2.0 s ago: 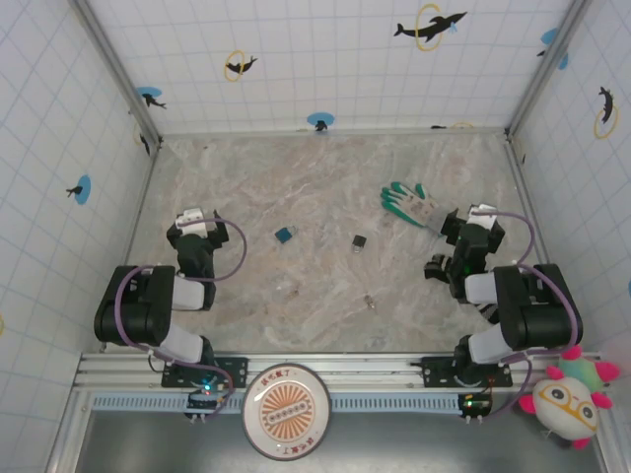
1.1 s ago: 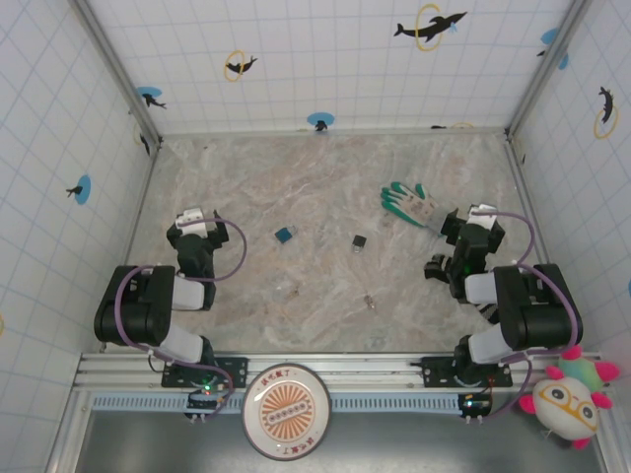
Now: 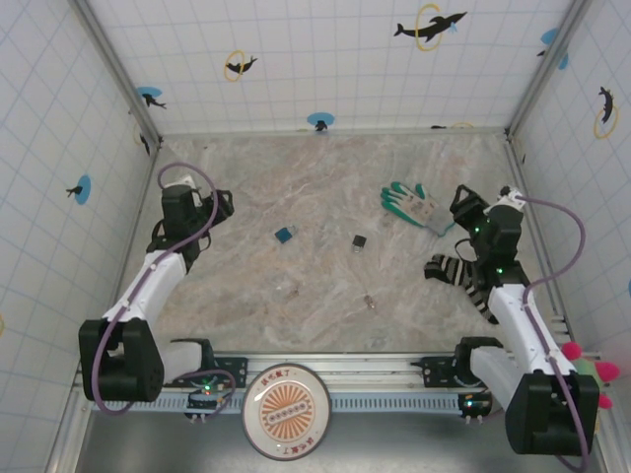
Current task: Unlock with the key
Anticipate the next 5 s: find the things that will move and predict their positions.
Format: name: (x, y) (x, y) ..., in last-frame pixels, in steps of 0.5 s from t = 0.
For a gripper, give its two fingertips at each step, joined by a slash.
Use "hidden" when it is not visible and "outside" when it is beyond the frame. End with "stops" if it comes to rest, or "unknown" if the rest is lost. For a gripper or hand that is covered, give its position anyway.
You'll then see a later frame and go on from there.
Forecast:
small silver keys on a ring: (291, 295) (291, 295) (291, 295) (291, 295) (291, 295) (291, 295) hidden (334, 237) (334, 239) (334, 241) (333, 245)
robot's left gripper: (210, 205)/(229, 194) (247, 236)/(258, 230) (284, 269)/(292, 267) (291, 284)/(300, 283) (296, 285)/(301, 285) (295, 289)/(296, 289) (304, 267)/(305, 267) (326, 233)/(327, 233) (335, 237)/(335, 237) (335, 240)/(335, 240) (336, 244)/(336, 244)
robot's right gripper: (461, 186)/(476, 200) (382, 223)/(393, 226) (360, 246)/(368, 247) (355, 253)/(360, 253) (353, 254)/(359, 255) (351, 254)/(357, 255) (354, 251)/(361, 250) (361, 237)/(365, 236) (333, 243)/(341, 237) (332, 248)/(336, 244) (335, 253)/(336, 252)

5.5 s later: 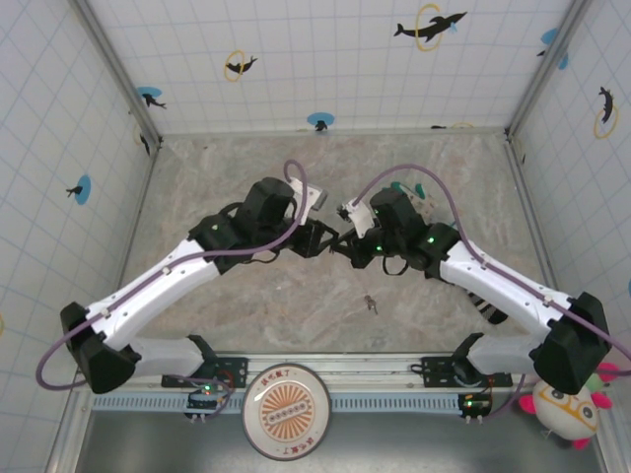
small silver keys on a ring: (332, 248) (342, 215) (337, 210) (332, 216) (333, 218) (334, 220) (336, 225) (340, 252) (345, 285) stops
robot's left gripper: (324, 230)/(337, 237) (310, 234)/(317, 236) (318, 226)/(325, 230) (319, 223)/(325, 227) (322, 226)/(323, 226) (324, 227)/(324, 227) (324, 229)/(324, 229) (324, 227)/(324, 227) (297, 237)/(311, 237) (283, 258)/(297, 255) (282, 261)/(296, 258)
robot's right gripper: (333, 247)/(334, 246) (344, 215)/(345, 214) (338, 210)/(339, 210) (332, 218)/(332, 218) (332, 220)/(332, 220) (331, 220)/(333, 217) (339, 214)/(339, 213) (347, 216)/(349, 215) (349, 254)/(356, 252) (342, 272)/(352, 269) (335, 276)/(344, 273)

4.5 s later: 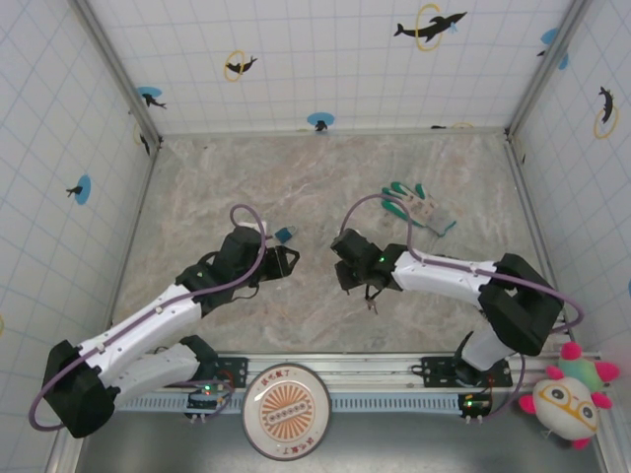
small silver keys on a ring: (345, 285) (345, 285) (345, 285) (342, 253) (334, 236) (326, 234) (326, 232) (326, 229) stops
robot's left gripper: (283, 258)/(297, 255) (282, 261)/(296, 258) (280, 263)/(295, 259) (283, 247)/(299, 246) (307, 231)/(321, 246) (322, 234)/(329, 249) (326, 238)/(329, 245) (323, 236)/(329, 245) (326, 229)/(332, 239) (327, 233)/(328, 236) (325, 237)/(326, 237)
robot's right gripper: (342, 272)/(352, 269) (335, 276)/(344, 273) (342, 277)/(342, 277) (343, 248)/(344, 248) (333, 227)/(333, 227) (326, 228)/(327, 228) (325, 224)/(325, 224) (327, 219)/(328, 219) (326, 219)/(326, 219) (327, 218)/(327, 218) (332, 217)/(332, 217)

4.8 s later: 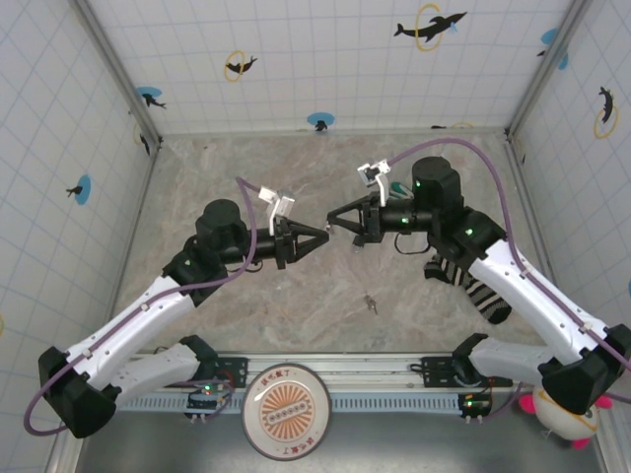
small silver keys on a ring: (329, 227) (330, 227) (330, 227) (330, 227) (332, 227) (334, 228) (335, 221) (337, 229) (338, 237) (341, 238) (346, 229)
robot's left gripper: (326, 235)/(327, 238) (323, 232)/(328, 240) (335, 230)/(340, 240) (329, 231)/(333, 238) (331, 235)/(333, 237) (331, 237)/(331, 237) (328, 229)/(329, 229) (329, 241)/(329, 241) (332, 245)/(332, 246) (331, 246)/(331, 246) (302, 220)/(314, 224)
robot's right gripper: (330, 218)/(330, 218) (331, 216)/(332, 216) (329, 219)/(329, 219) (329, 218)/(329, 218) (331, 217)/(331, 217) (334, 216)/(334, 216) (343, 224)/(348, 220) (341, 230)/(348, 225) (335, 235)/(340, 231) (339, 237)/(339, 236) (355, 224)/(356, 223)

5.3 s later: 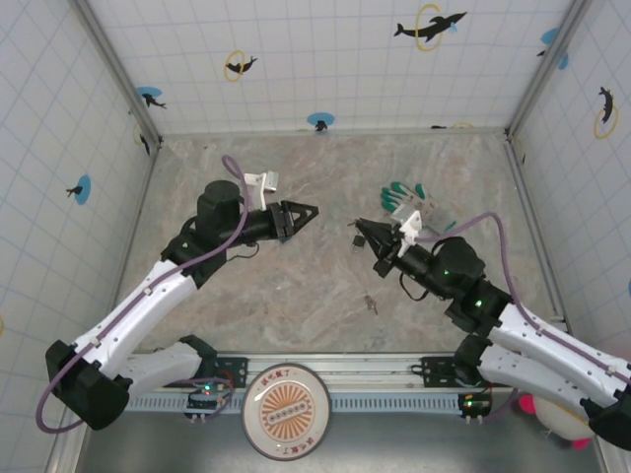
small silver keys on a ring: (353, 224) (344, 218) (335, 215) (335, 216) (333, 217) (326, 215) (300, 205) (304, 210) (307, 208) (309, 206) (311, 206)
robot's left gripper: (306, 213)/(317, 211) (326, 211)/(331, 202) (333, 215)/(336, 204) (335, 215)/(338, 206) (337, 210)/(338, 208) (322, 196)/(322, 195) (291, 186)/(292, 186) (302, 187)/(302, 187) (306, 179)/(306, 179) stops
robot's right gripper: (359, 223)/(359, 222) (345, 221)/(346, 220) (339, 220)/(340, 219) (336, 219)/(337, 218) (333, 222)/(334, 222) (336, 228)/(347, 218) (358, 189)/(376, 186) (331, 184)/(334, 185) (317, 196)/(316, 196) (313, 195)/(312, 195) (311, 196)/(310, 195)

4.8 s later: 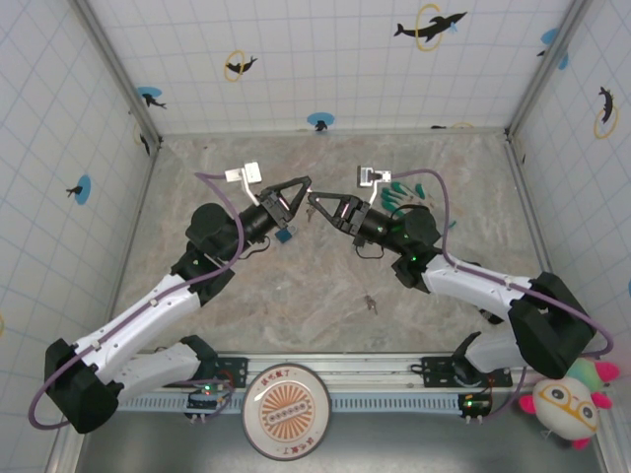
small silver keys on a ring: (311, 205) (313, 207) (314, 209) (318, 214) (322, 218) (323, 219) (317, 210) (317, 215) stops
robot's left gripper: (309, 180)/(309, 180) (306, 179)/(306, 179) (304, 184)/(310, 185) (315, 199)/(319, 199) (318, 204)/(318, 204) (314, 202)/(314, 202) (309, 197)/(309, 197) (307, 194)/(307, 194) stops
robot's right gripper: (311, 195)/(311, 195) (310, 196)/(310, 196) (315, 202)/(315, 202) (320, 212)/(320, 212) (323, 216)/(323, 216) (326, 209)/(329, 207) (323, 202)/(325, 200) (317, 205)/(319, 204) (316, 205)/(317, 204) stops

